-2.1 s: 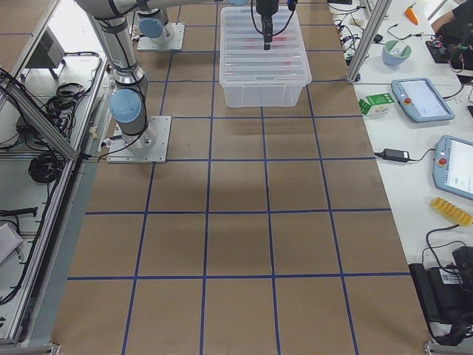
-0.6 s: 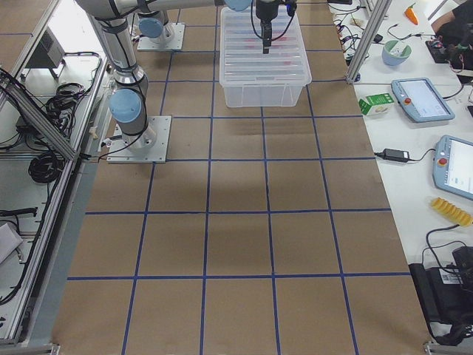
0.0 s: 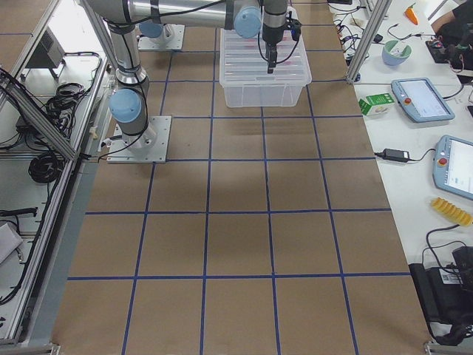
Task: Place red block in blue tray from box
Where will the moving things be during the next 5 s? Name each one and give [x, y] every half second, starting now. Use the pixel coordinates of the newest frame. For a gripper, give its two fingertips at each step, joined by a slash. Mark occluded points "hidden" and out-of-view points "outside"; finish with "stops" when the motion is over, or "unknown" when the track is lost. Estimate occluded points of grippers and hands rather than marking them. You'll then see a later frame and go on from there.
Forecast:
clear plastic box lid: [262, 45] [262, 45] [262, 45] [263, 53] [264, 60] [265, 65] [265, 69] [265, 71] stops
robot's left gripper: outside outside outside outside outside outside outside outside outside outside [250, 4]/[250, 13]
robot's right gripper: [268, 58]/[270, 73] [267, 76]/[269, 91] [266, 80]/[268, 94] [266, 87]/[269, 100] [269, 99]/[272, 113] [270, 108]/[273, 123] [270, 112]/[274, 127] [270, 114]/[274, 130] [269, 117]/[274, 133] [278, 101]/[283, 118] [270, 69]/[273, 86]

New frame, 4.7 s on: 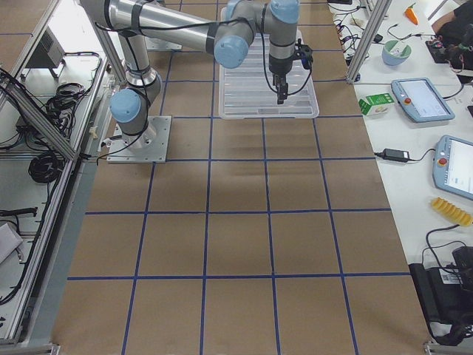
robot's left gripper: outside/[249, 0] [250, 10]/[250, 19] [248, 25]/[248, 33] [246, 32]/[246, 40] [245, 35]/[246, 44] [245, 37]/[246, 46] [248, 39]/[249, 47] [249, 43]/[249, 47] [253, 37]/[253, 40] [254, 18]/[254, 22] outside
robot's right gripper: [276, 85]/[280, 102] [269, 51]/[271, 67] [269, 33]/[270, 48] stops

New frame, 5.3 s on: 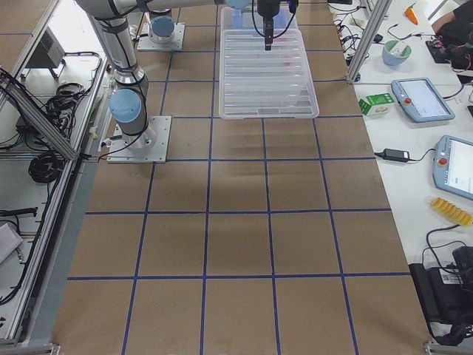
clear plastic box lid: [265, 73] [265, 73] [265, 73] [265, 73] [265, 70] [265, 67] [264, 56] [263, 50] [263, 47] stops
robot's left gripper: outside outside [255, 8]/[256, 11] [255, 6]/[257, 10] outside outside outside outside outside stops
robot's right gripper: [267, 35]/[268, 50] [276, 56]/[279, 73] [270, 103]/[274, 122] [263, 123]/[266, 141] [264, 122]/[267, 140] [265, 115]/[268, 132] [266, 100]/[268, 117] [265, 88]/[267, 104] [268, 83]/[270, 98] [271, 55]/[273, 70] [265, 32]/[265, 46]

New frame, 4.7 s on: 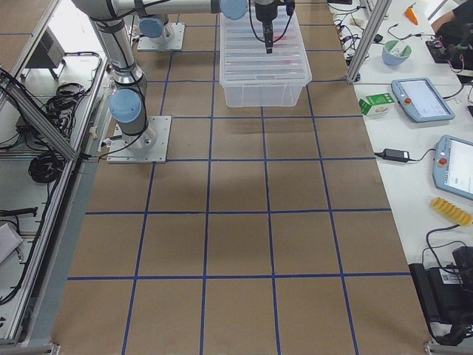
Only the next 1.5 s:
robot's right gripper: [269, 39]/[270, 54] [266, 31]/[266, 45] stops

